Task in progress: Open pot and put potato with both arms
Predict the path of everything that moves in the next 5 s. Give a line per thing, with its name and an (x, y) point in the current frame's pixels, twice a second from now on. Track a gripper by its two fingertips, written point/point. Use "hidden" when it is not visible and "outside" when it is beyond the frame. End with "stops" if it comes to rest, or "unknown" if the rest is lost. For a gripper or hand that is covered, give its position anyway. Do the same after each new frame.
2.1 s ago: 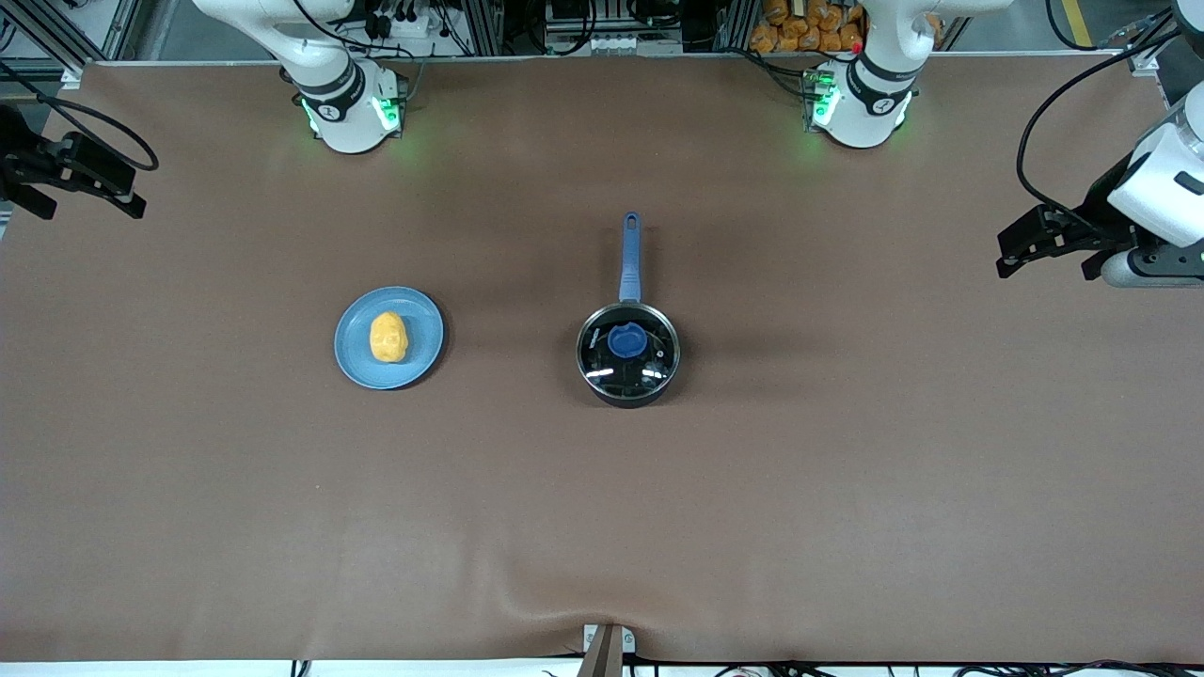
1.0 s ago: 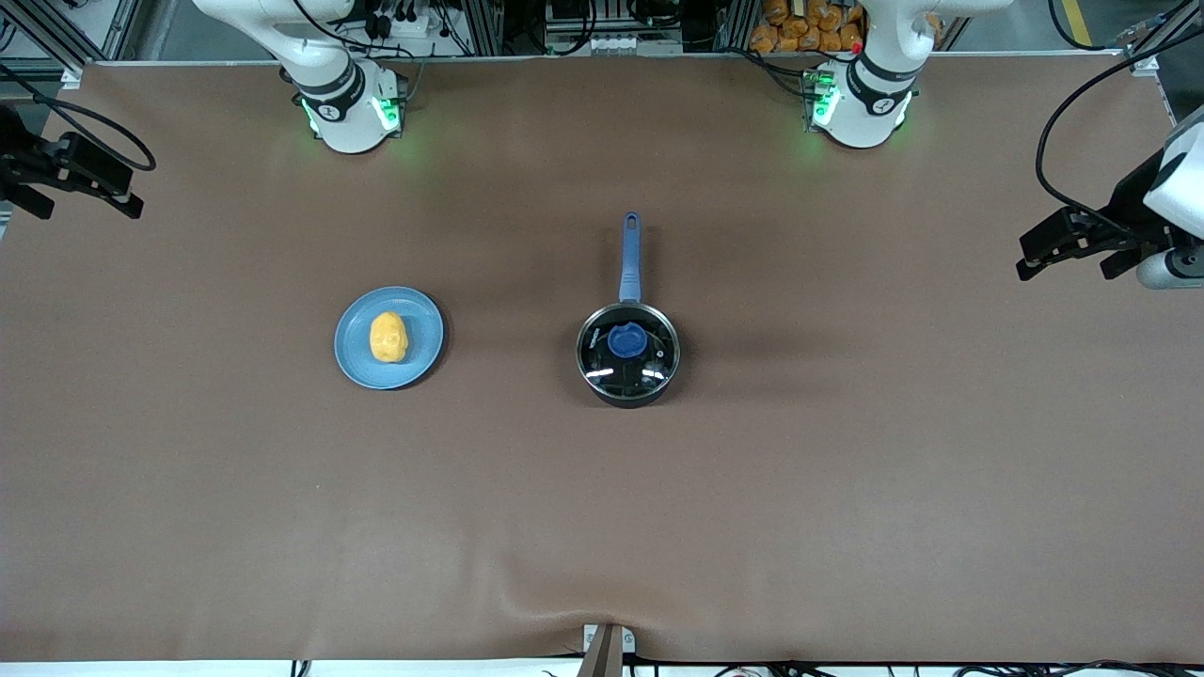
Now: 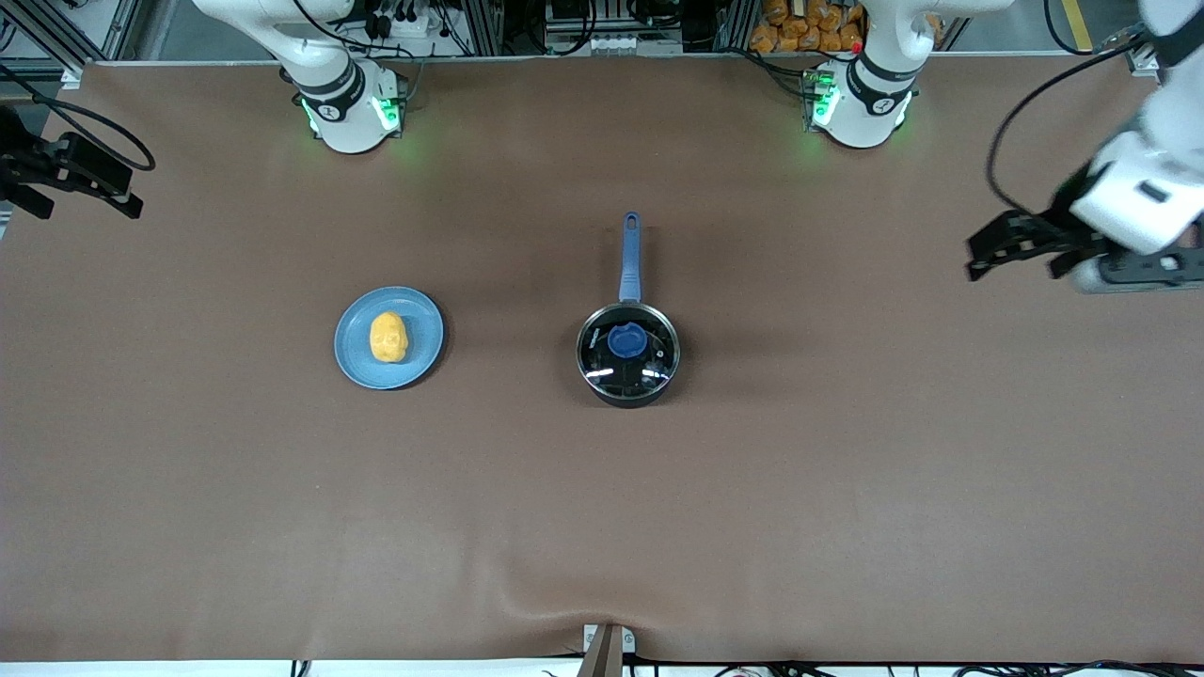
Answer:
glass lid with blue knob: (628, 350) (628, 350) (628, 350) (628, 350) (628, 350) (628, 350) (628, 350) (628, 350) (630, 352) (658, 357) (783, 355)
robot's left gripper: (977, 275)/(1052, 272) (814, 288)/(881, 279) (685, 299)/(745, 286) (622, 326)/(676, 312) (601, 339)/(651, 322) (605, 345)/(655, 329) (607, 346)/(656, 329) (609, 346)/(653, 331) (612, 347)/(646, 335) (627, 356)/(664, 342) (759, 349)/(802, 333)
robot's right gripper: (54, 211)/(136, 210) (54, 211)/(136, 211) (52, 211)/(135, 211) (52, 211)/(135, 211) (52, 211)/(134, 211) (52, 211)/(134, 211) (52, 211)/(134, 211) (52, 211)/(134, 211) (52, 211)/(134, 211) (52, 211)/(134, 211) (69, 236)/(149, 236)

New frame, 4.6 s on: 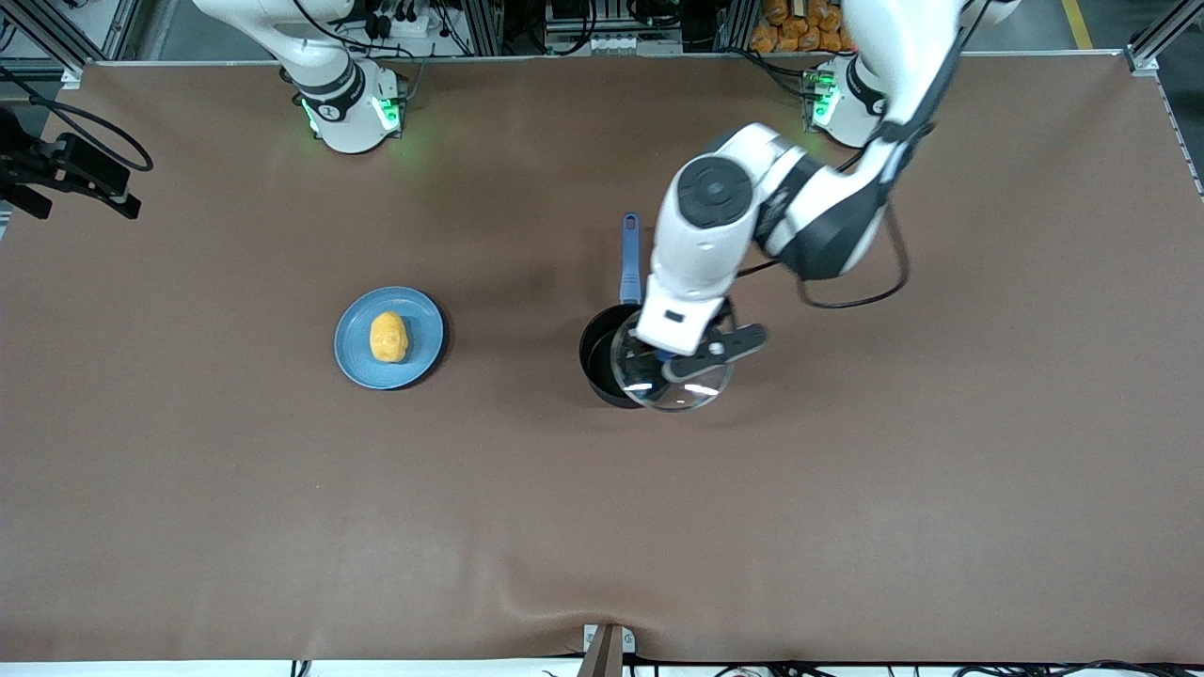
glass lid with blue knob: (672, 359) (820, 354) (936, 343) (941, 351) (916, 354) (890, 354) (874, 357) stops
yellow potato: (388, 337) (388, 337) (388, 337) (388, 337) (388, 337) (388, 337) (388, 337) (385, 337) (416, 339) (511, 345) (598, 351)
robot's left gripper: (652, 353)/(691, 338) (800, 347)/(844, 333) (923, 336)/(969, 325) (941, 339)/(987, 334) (897, 349)/(936, 348) (875, 340)/(911, 340) (863, 347)/(896, 348) (859, 349)/(907, 349) (898, 348)/(953, 348) (987, 317)/(1056, 314) (1035, 259)/(1116, 257)
robot's right gripper: (52, 211)/(134, 211) (81, 253)/(159, 252) (171, 317)/(238, 313) (259, 346)/(316, 345) (320, 351)/(371, 349) (355, 341)/(402, 344) (362, 343)/(409, 345) (368, 343)/(404, 344) (363, 349)/(396, 349) (461, 353)/(497, 355) (582, 354)/(618, 357)

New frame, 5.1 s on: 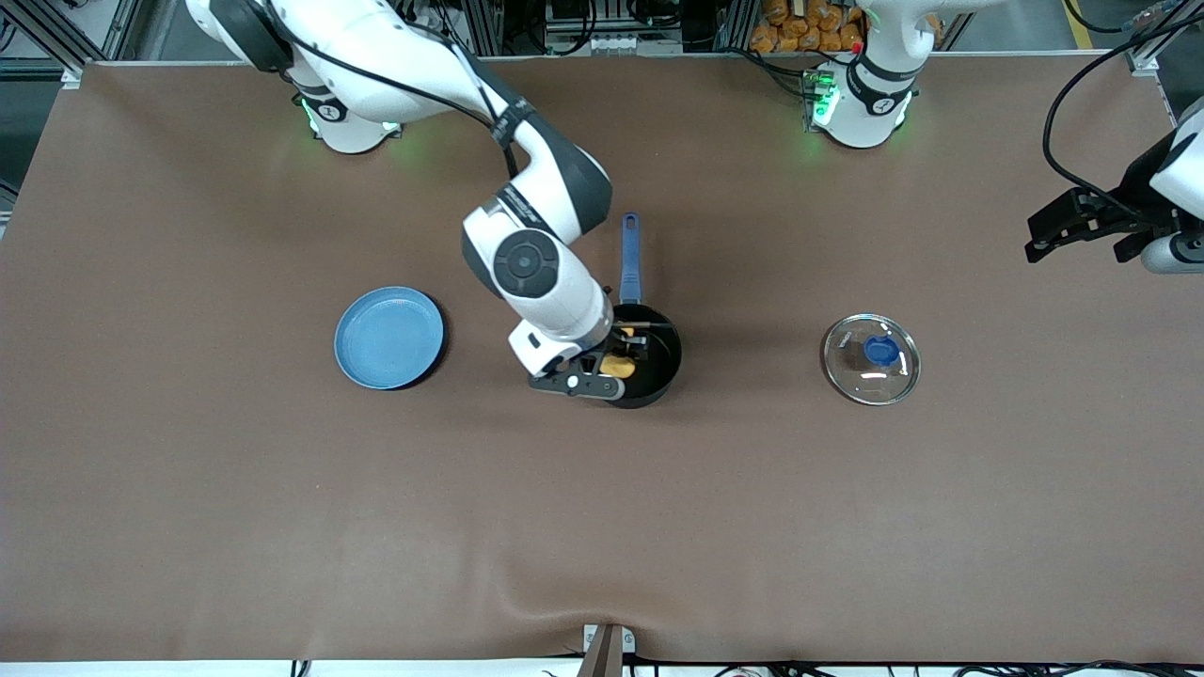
robot's right gripper: (599, 356)/(633, 359) (611, 352)/(644, 355) (618, 351)/(650, 353) (620, 350)/(651, 353) (612, 353)/(661, 356) (592, 350)/(649, 357) (422, 373)/(486, 388) (292, 333)/(359, 351) (206, 286)/(279, 300) (107, 234)/(185, 243) (71, 230)/(148, 242)

